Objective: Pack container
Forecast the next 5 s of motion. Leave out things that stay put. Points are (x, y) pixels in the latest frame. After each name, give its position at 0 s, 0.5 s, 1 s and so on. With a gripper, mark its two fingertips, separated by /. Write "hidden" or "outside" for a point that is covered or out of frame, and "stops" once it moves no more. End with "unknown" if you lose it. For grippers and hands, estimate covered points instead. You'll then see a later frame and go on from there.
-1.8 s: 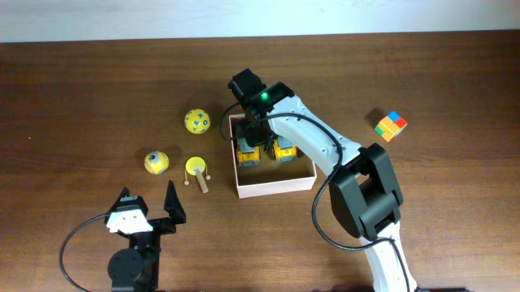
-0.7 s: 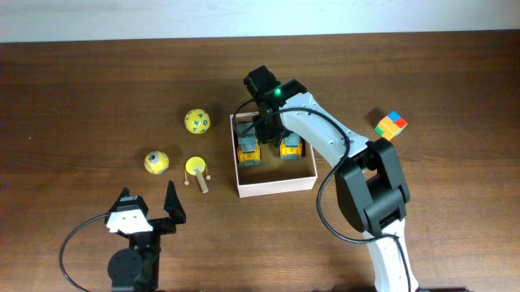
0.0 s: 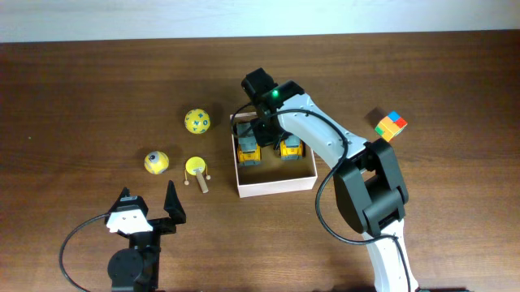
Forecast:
robot's right gripper: (272, 137)/(272, 137) (272, 138)/(272, 138) (274, 140)/(274, 139) (275, 140)/(276, 140) (274, 139)/(275, 139) (268, 123)/(271, 122) (331, 100)/(361, 99) (369, 86)/(403, 100) (373, 108)/(401, 130) (372, 113)/(396, 137) (377, 112)/(399, 133)

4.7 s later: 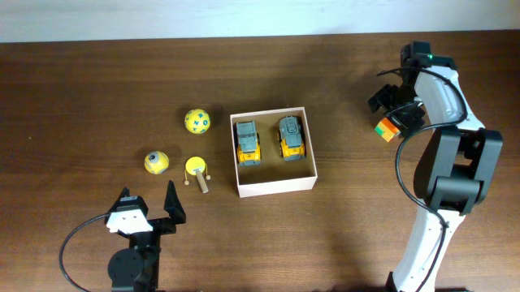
multicolored puzzle cube: (391, 127) (391, 127) (391, 127) (390, 127) (389, 126) (389, 122) (384, 102) (337, 87) (288, 105) (279, 118) (274, 128)
robot's right gripper: (375, 112)/(398, 134) (379, 114)/(399, 133) (380, 114)/(399, 132) (380, 120)/(396, 134) (382, 121)/(394, 132) (381, 121)/(395, 131) (370, 96)/(386, 103) (320, 85)/(336, 87) (269, 106)/(286, 102) (266, 119)/(283, 115) (261, 128)/(278, 124)

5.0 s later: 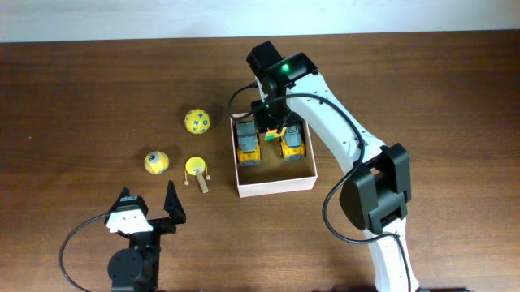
multicolored puzzle cube: (274, 128) (275, 127) (273, 144) (273, 145) (273, 145) (272, 146) (272, 147) (271, 148) (271, 148) (271, 148) hidden
robot's right gripper: (261, 128)/(278, 124) (262, 126)/(280, 123) (255, 128)/(272, 124) (260, 138)/(280, 133) (268, 145)/(278, 143) (272, 158)/(278, 157) (265, 152)/(273, 150) (264, 152)/(272, 150) (267, 147)/(274, 146) (274, 152)/(280, 150) (274, 150)/(275, 149)

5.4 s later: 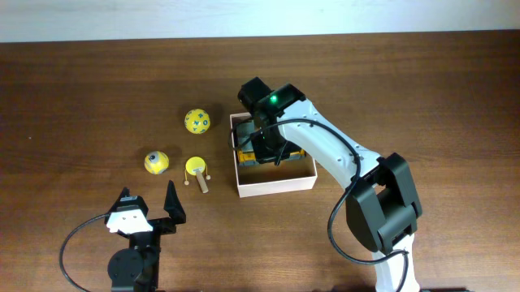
robot's left gripper: (129, 188)/(170, 182) (129, 188)/(170, 182) (129, 188)/(170, 182) (129, 188)/(170, 182) (129, 188)/(170, 182) (129, 188)/(170, 182) (129, 188)/(170, 182) (129, 188)/(170, 182) (120, 182)/(163, 175) (109, 146)/(158, 141) (148, 127)/(187, 127)
robot's right gripper: (273, 158)/(274, 158) (271, 161)/(272, 161) (269, 156)/(270, 156) (269, 150)/(271, 149) (272, 151)/(273, 151) (277, 126)/(291, 124) (374, 93)/(404, 99) (394, 102)/(435, 115) stops

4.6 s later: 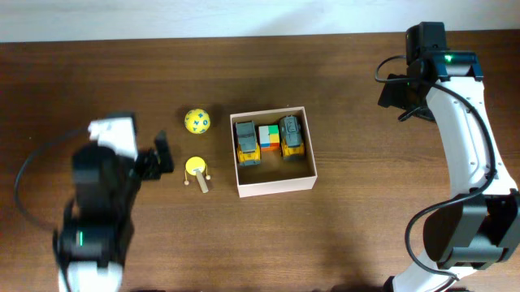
robot's left gripper: (117, 135)/(164, 132) (151, 123)/(189, 124) (168, 111)/(203, 120) (181, 114)/(214, 125) (181, 116)/(210, 126) (181, 115)/(212, 126) (187, 117)/(207, 124) (188, 118)/(206, 124) (188, 115)/(205, 121) (179, 101)/(197, 108) (182, 93)/(208, 102)

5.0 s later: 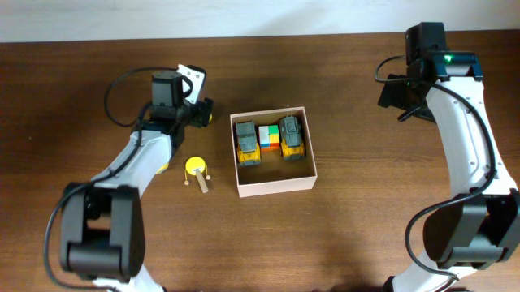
yellow ball with blue markings: (201, 117) hidden hidden hidden (190, 130) hidden hidden (246, 168) (245, 169) (251, 173) (251, 175)
robot's left gripper: (182, 93)/(208, 102) (186, 105)/(211, 113) (187, 120)/(212, 127) (191, 123)/(208, 128) (187, 121)/(205, 126) (205, 106)/(224, 115) (249, 132)/(265, 146) (250, 145)/(264, 159) (245, 155)/(259, 170) (242, 149)/(264, 172) (244, 140)/(270, 166)

